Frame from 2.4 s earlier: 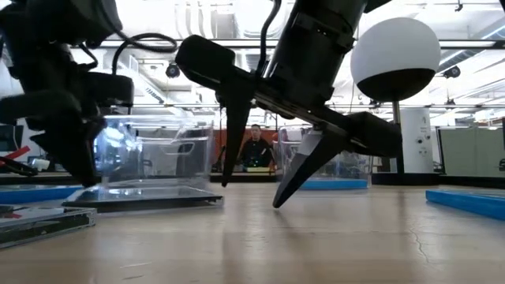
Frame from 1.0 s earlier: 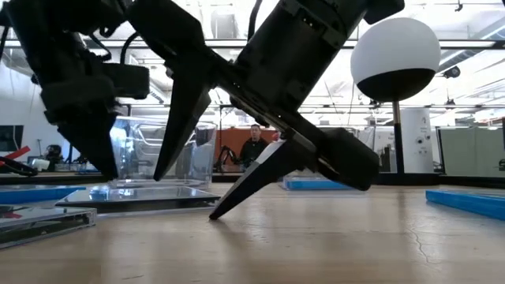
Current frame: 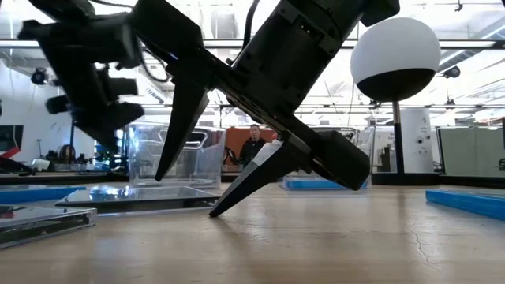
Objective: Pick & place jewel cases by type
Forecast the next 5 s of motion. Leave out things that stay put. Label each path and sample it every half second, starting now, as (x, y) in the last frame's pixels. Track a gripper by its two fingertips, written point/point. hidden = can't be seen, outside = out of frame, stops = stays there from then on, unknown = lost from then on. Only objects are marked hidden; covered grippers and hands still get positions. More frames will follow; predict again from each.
clear jewel case with black tray: (140, 199) (140, 199) (140, 199) (140, 199) (140, 199) (142, 200) (141, 201) (128, 179) (116, 153) (114, 146) (112, 138)
clear plastic bin: (175, 156) (188, 156) (201, 157) (211, 157) stops
robot's left gripper: (115, 149)/(115, 149) (116, 146)/(116, 146) (149, 150)/(149, 150) (137, 136)/(137, 136) (127, 146)/(127, 146) (115, 174)/(115, 174) (84, 196)/(84, 196) (83, 199)/(83, 199) (83, 199)/(83, 199) (80, 196)/(80, 196) (87, 197)/(87, 197)
robot's right gripper: (167, 184)/(215, 215) (167, 183)/(216, 216) (167, 183)/(216, 216) (163, 154)/(210, 189) (143, 182)/(185, 220) (153, 179)/(187, 214) (155, 192)/(186, 224) (133, 128)/(169, 158) (120, 70)/(153, 102) (121, 74)/(150, 90) (104, 61)/(134, 93)

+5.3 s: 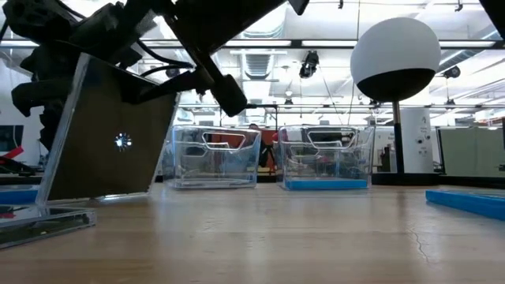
clear jewel case with black tray: (110, 133) (130, 144) (120, 150) (153, 80) (200, 90) (213, 137) (209, 162) (208, 177) stops
clear jewel case with black tray: (36, 224) (36, 224) (36, 224) (36, 224) (36, 224) (36, 224) (36, 224) (36, 224) (36, 224) (68, 223) (149, 219)
blue plastic disc case: (38, 193) (38, 193) (38, 193) (38, 193) (38, 193) (38, 193) (38, 193) (38, 193) (38, 193) (45, 193) (63, 192)
robot's left gripper: (95, 195)/(95, 195) (101, 194)/(101, 194) (96, 180)/(96, 180) (72, 127)/(72, 127) (113, 81)/(113, 81) (116, 77)/(116, 77) (115, 79)/(115, 79) (75, 99)/(75, 99) outside outside (46, 209)/(46, 209)
robot's right gripper: (106, 65)/(135, 99) (130, 104)/(158, 131) (146, 129)/(151, 133) (168, 39)/(170, 42) (212, 72)/(213, 74) (197, 121)/(198, 126) (166, 84)/(182, 107) (218, 44)/(253, 78) (194, 97)/(240, 132) (163, 104)/(221, 155) (188, 120)/(256, 172)

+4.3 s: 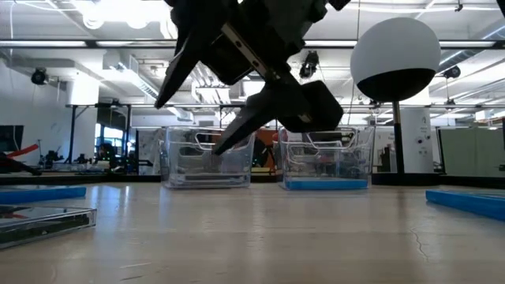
clear jewel case with black tray: (36, 224) (117, 220) (198, 217) (230, 215) (224, 216) (208, 217) (193, 218) (190, 185) (127, 234) (110, 251) (110, 251)
blue plastic disc case: (38, 193) (56, 193) (73, 192) (80, 192) stops
robot's left gripper: outside outside (25, 176)/(25, 176) (108, 174)/(108, 174) (94, 202)/(94, 202) (17, 186)/(17, 186) (81, 209)/(81, 209) (75, 175)/(75, 175) (146, 61)/(146, 61) outside outside
robot's right gripper: (166, 105)/(216, 147) (167, 91)/(235, 154) (257, 139)/(319, 170) (287, 196)/(350, 228) (261, 188)/(316, 221) (282, 193)/(335, 217) (271, 208)/(326, 240) (270, 219)/(329, 252) (288, 226)/(343, 255) (286, 182)/(336, 218) (211, 33)/(264, 157)

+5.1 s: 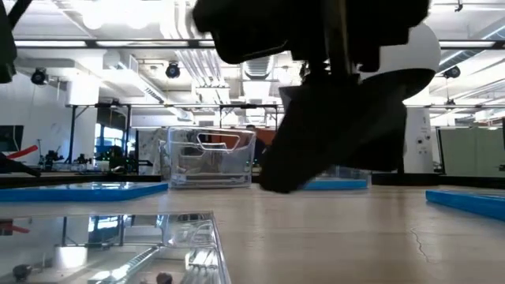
clear jewel case with black tray: (110, 251) (264, 245) (387, 210) (378, 208) (366, 206) (353, 207) (335, 207) (300, 180) (231, 126) (230, 127) (242, 129)
blue plastic disc case: (470, 203) (470, 203) (484, 200) stops
robot's left gripper: outside (11, 237)/(11, 237) (143, 136)/(143, 136) (175, 112)/(175, 112) (241, 139)/(241, 139) (237, 160)/(237, 160) (232, 214)/(232, 214) (211, 211)/(211, 211) (215, 209)/(215, 209) (208, 212)/(208, 212) (209, 211)/(209, 211)
robot's right gripper: (231, 7)/(281, 163) (226, 75)/(280, 186) (281, 145)/(321, 176) (351, 194)/(375, 196) (367, 147)/(389, 154) (407, 208)/(420, 209) (367, 206)/(375, 209) (350, 158)/(358, 164) (249, 76)/(256, 85) (246, 70)/(268, 98) (233, 60)/(265, 99)

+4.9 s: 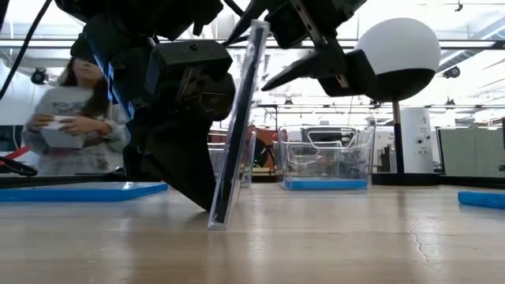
clear jewel case with black tray: (210, 177) (210, 177) (210, 177) (210, 177) (210, 177) (210, 177) (210, 177) (210, 177) (199, 177) (188, 177) (188, 177)
clear jewel case with black tray: (238, 128) (259, 136) (236, 136) (226, 136) (237, 134) (232, 96) (215, 87) (205, 122) (196, 145) (188, 163) (186, 171)
blue plastic disc case: (80, 192) (80, 192) (80, 192) (80, 192) (80, 192) (80, 192) (80, 192) (80, 192) (75, 192) (69, 192) (69, 192)
clear plastic bin: (208, 157) (208, 157) (208, 157) (208, 157) (208, 157) (208, 157) (208, 157) (208, 157) (198, 157) (188, 158) (188, 158)
robot's left gripper: (209, 211)/(209, 211) (196, 200)/(196, 200) (190, 196)/(190, 196) (190, 196)/(190, 196) (193, 182)/(193, 182) (159, 92)/(159, 92) outside outside (116, 1)/(116, 1) (117, 2)/(117, 2) (44, 110)/(44, 110)
robot's right gripper: (231, 48)/(262, 89) (244, 80)/(275, 114) (247, 92)/(263, 110) (234, 114)/(250, 130) (244, 124)/(249, 129) (237, 94)/(242, 99) (223, 81)/(226, 84) (222, 104)/(222, 106) (197, 122)/(199, 126) (187, 111)/(199, 123) (151, 91)/(171, 112)

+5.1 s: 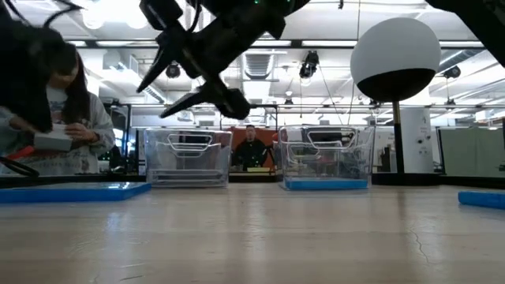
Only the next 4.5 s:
blue plastic disc case: (69, 192) (111, 196) (106, 206) (103, 208) (108, 205) (116, 190) (141, 126) (222, 47) (297, 76) (329, 118)
robot's left gripper: (38, 130)/(38, 130) (55, 197)/(55, 197) (126, 120)/(126, 120) (114, 186)/(114, 186) (52, 204)/(52, 204) outside (43, 212)/(43, 212) (60, 142)/(60, 142) (78, 120)/(78, 120) (83, 127)/(83, 127)
robot's right gripper: (140, 90)/(161, 112) (133, 105)/(156, 128) (206, 117)/(232, 136) (179, 111)/(224, 143) (188, 215)/(233, 245) (156, 137)/(190, 167) (153, 124)/(170, 141) (222, 40)/(223, 40) (294, 71)/(295, 71) (319, 100)/(324, 102)

